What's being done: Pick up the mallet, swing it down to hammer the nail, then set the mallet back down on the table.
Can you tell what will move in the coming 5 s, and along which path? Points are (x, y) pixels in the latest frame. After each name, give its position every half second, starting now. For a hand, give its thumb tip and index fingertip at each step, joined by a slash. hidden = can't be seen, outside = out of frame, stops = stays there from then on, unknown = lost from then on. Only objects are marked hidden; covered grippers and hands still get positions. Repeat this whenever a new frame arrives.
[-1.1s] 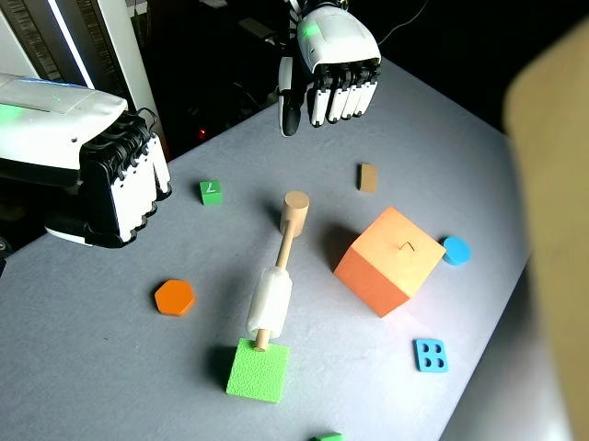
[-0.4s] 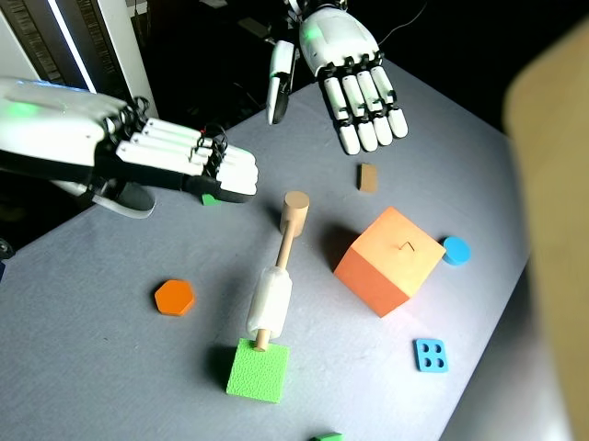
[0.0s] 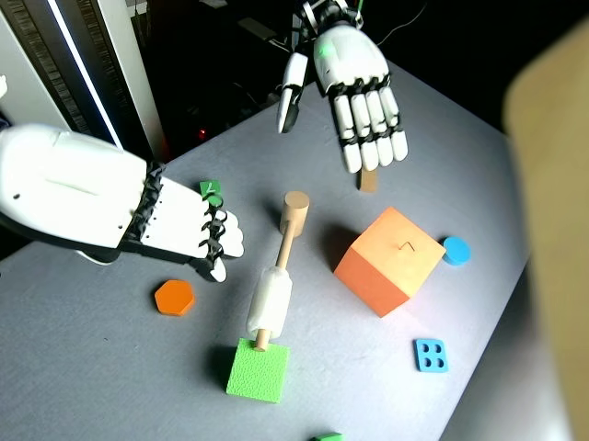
wooden mallet with white grip: (277, 275) (277, 275) (277, 275) (277, 275) (277, 275) (277, 275) (277, 275) (264, 270) (232, 252) (268, 242) (347, 243)
left robot hand: (110, 257)/(218, 276) (189, 292)/(264, 334) (239, 294)/(306, 328) (254, 298)/(321, 327) (257, 305)/(317, 334) (260, 311)/(317, 337) (266, 316)/(303, 336) (254, 321)/(253, 329) (209, 317)/(198, 319) (240, 321)/(227, 320) (319, 331)/(305, 329)
right robot hand: (283, 130)/(353, 169) (284, 142)/(345, 189) (302, 163)/(365, 208) (306, 172)/(371, 217) (306, 179)/(371, 224) (311, 182)/(377, 225) stops

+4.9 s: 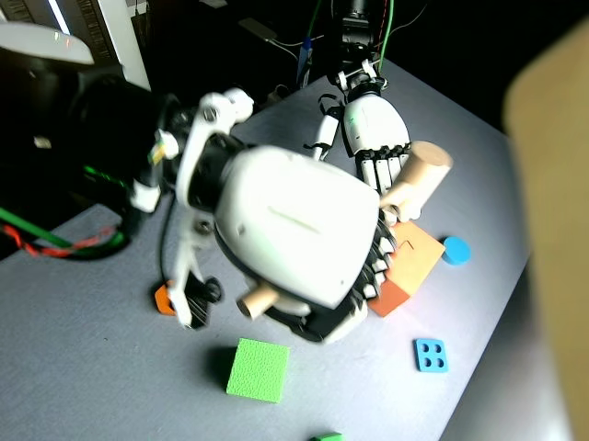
wooden mallet with white grip: (337, 240) (386, 254) (357, 287) (343, 300) (289, 273) (249, 250) (268, 239) (283, 229) (275, 230) (280, 245) (284, 256)
small metal nail: (406, 244) hidden hidden hidden hidden (395, 251) stops
left robot hand: (308, 329)/(294, 327) (361, 340)/(348, 337) (336, 360)/(324, 358) (315, 388)/(302, 385) (265, 350)/(250, 349) (232, 315)/(215, 316) (265, 292)/(250, 296) (288, 273)/(280, 283) (263, 253)/(315, 278) (242, 248)/(310, 273) (225, 243)/(306, 268)
right robot hand: (310, 181)/(375, 225) (310, 183)/(376, 226) (310, 185)/(376, 227) (308, 185)/(376, 227) (309, 183)/(376, 227) (311, 180)/(378, 224) (312, 166)/(384, 212) (303, 150)/(372, 202) (303, 148)/(374, 201) (294, 146)/(363, 201) (286, 144)/(353, 201)

